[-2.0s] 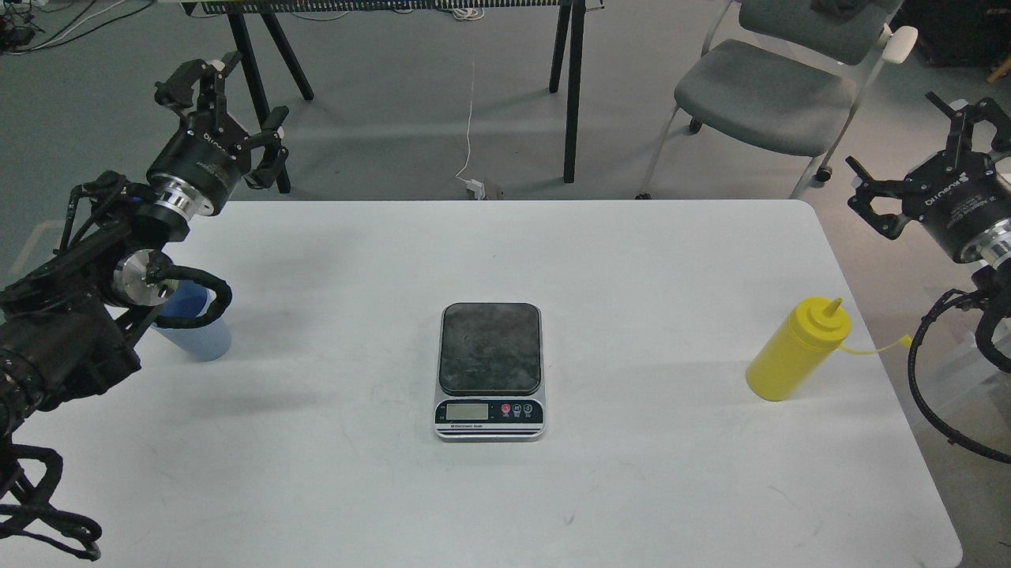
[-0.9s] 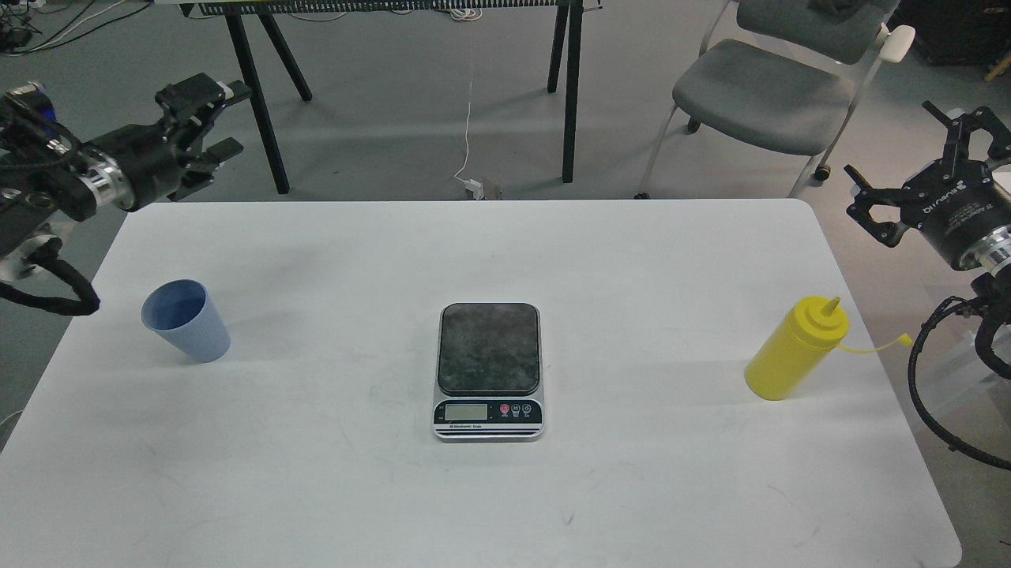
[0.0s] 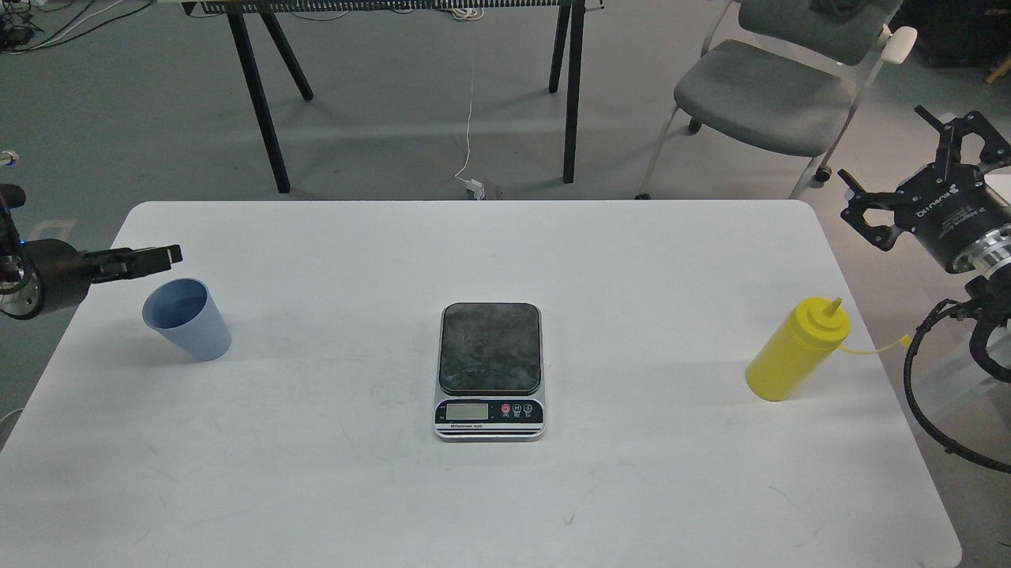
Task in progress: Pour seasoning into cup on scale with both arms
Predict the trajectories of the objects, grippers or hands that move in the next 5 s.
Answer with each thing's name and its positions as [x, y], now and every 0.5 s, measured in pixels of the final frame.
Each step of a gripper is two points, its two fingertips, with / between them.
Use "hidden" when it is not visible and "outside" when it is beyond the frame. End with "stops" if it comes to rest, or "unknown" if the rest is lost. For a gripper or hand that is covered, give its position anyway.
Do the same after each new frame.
blue plastic cup: [188, 320] [188, 320] [188, 320] [179, 319] [189, 300] [254, 279] [350, 278] [431, 277] [481, 294] [494, 310] [494, 312]
robot's left gripper: [182, 258]/[133, 260] [196, 296]/[149, 294] [168, 299]/[138, 298] [156, 319]/[152, 319] [154, 313]/[153, 313] [238, 268]/[237, 268] [356, 251]/[355, 250] [412, 250]/[411, 249] [477, 276]/[476, 275] [489, 291]/[488, 290] [491, 293]/[490, 292]
robot's right gripper: [923, 109]/[850, 167] [923, 116]/[851, 173] [917, 119]/[845, 175] [920, 118]/[848, 175] [918, 119]/[847, 175] [923, 119]/[851, 176] [925, 124]/[854, 180] [923, 131]/[852, 187] stops

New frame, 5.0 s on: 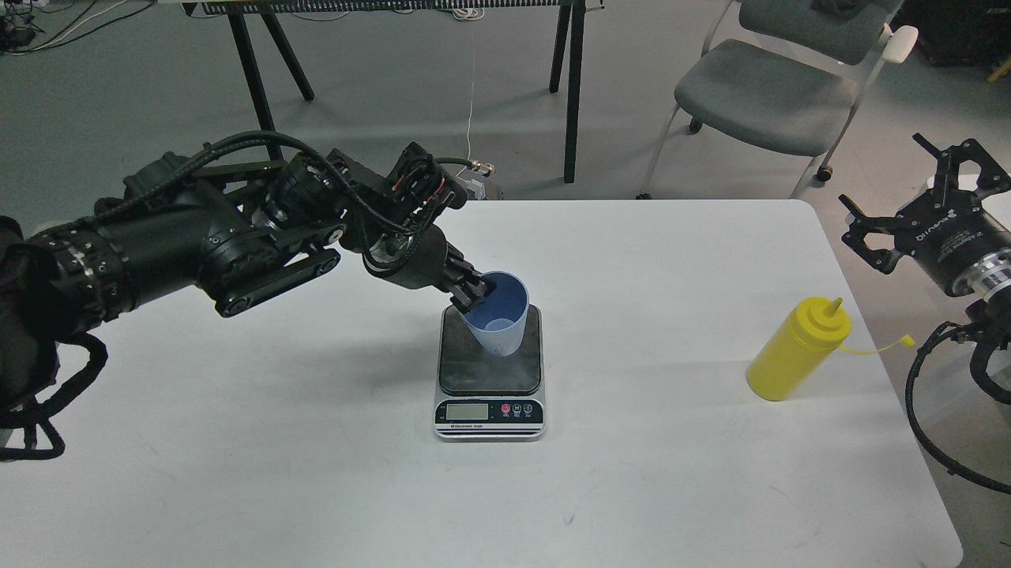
robot's left gripper: [490, 293]/[489, 291] [486, 302]/[484, 298] [497, 303]/[485, 288] [505, 281]/[489, 265] [472, 15]/[450, 31] [183, 6]/[210, 49] [168, 66]/[198, 106] [168, 80]/[198, 121] [168, 89]/[198, 130] stops
robot's right gripper: [921, 137]/[851, 192] [920, 138]/[850, 193] [918, 141]/[849, 196] [917, 143]/[848, 198] [923, 140]/[853, 194] [983, 138]/[903, 190] outside/[960, 278] [949, 368]/[878, 399] [873, 375]/[808, 403] [854, 354]/[788, 378] [856, 332]/[789, 355]

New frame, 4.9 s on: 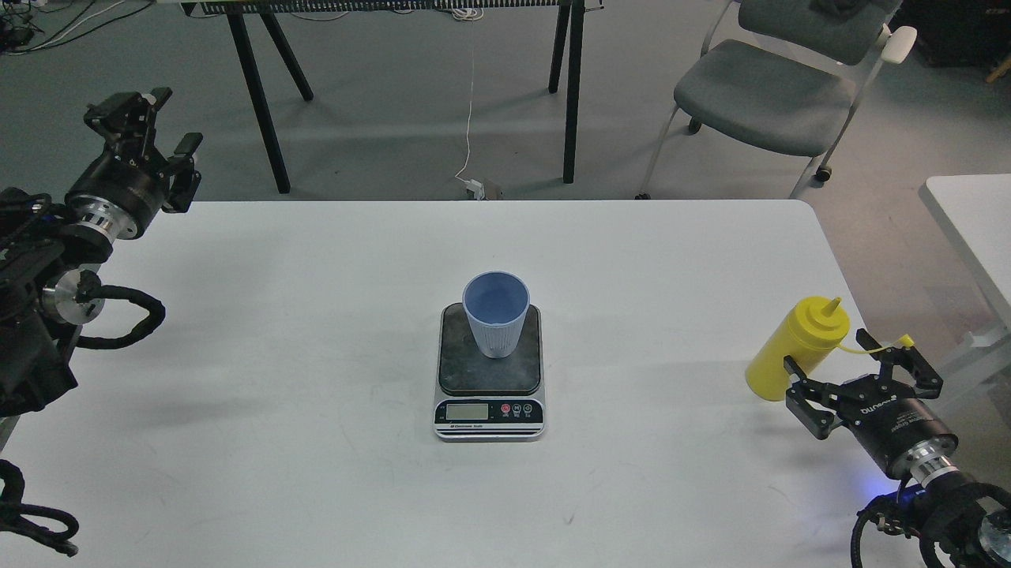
yellow squeeze bottle: [798, 349] [798, 349] [796, 344] [802, 322] [715, 259] [603, 185] [494, 115] [468, 136] [459, 149] [553, 86] [717, 55]
robot's left gripper: [169, 94]/[198, 135] [172, 94]/[200, 135] [173, 93]/[201, 134] [172, 93]/[200, 134] [178, 69]/[208, 111] [196, 57]/[226, 100] [211, 56]/[240, 99] [210, 51]/[239, 95] [209, 51]/[239, 94] [215, 53]/[244, 96] [228, 51]/[257, 94]
robot's right gripper: [860, 333]/[792, 356] [837, 330]/[771, 353] [816, 320]/[778, 334] [811, 316]/[777, 329] [780, 121]/[761, 157] [571, 123]/[588, 139] [473, 141]/[501, 134] [450, 165]/[476, 145] [448, 188]/[472, 163] [492, 115]/[518, 112] [694, 33]/[671, 78]

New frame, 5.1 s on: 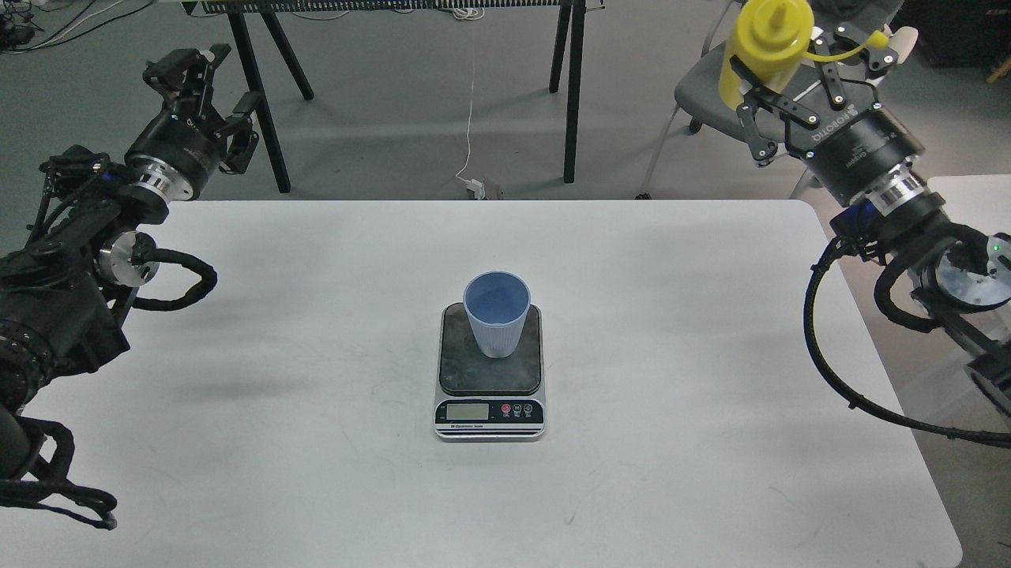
yellow squeeze bottle: [765, 52] [809, 163] [826, 261] [825, 320] [818, 342] [822, 352] stops
robot's left gripper: [228, 50]/[257, 94] [229, 53]/[257, 97] [230, 58]/[257, 102] [230, 60]/[257, 103] [229, 60]/[256, 103] [229, 61]/[256, 104] [229, 61]/[256, 104] [231, 62]/[258, 106] [232, 59]/[260, 103] [247, 51]/[275, 95] [247, 32]/[276, 77]
robot's right gripper: [770, 19]/[730, 55] [836, 142]/[792, 157] [849, 263]/[808, 269] [845, 311]/[805, 314] [847, 321]/[792, 325] [854, 324]/[784, 330] [861, 347]/[789, 354] [874, 394]/[801, 403] outside/[1000, 424] outside [896, 17]/[810, 72]

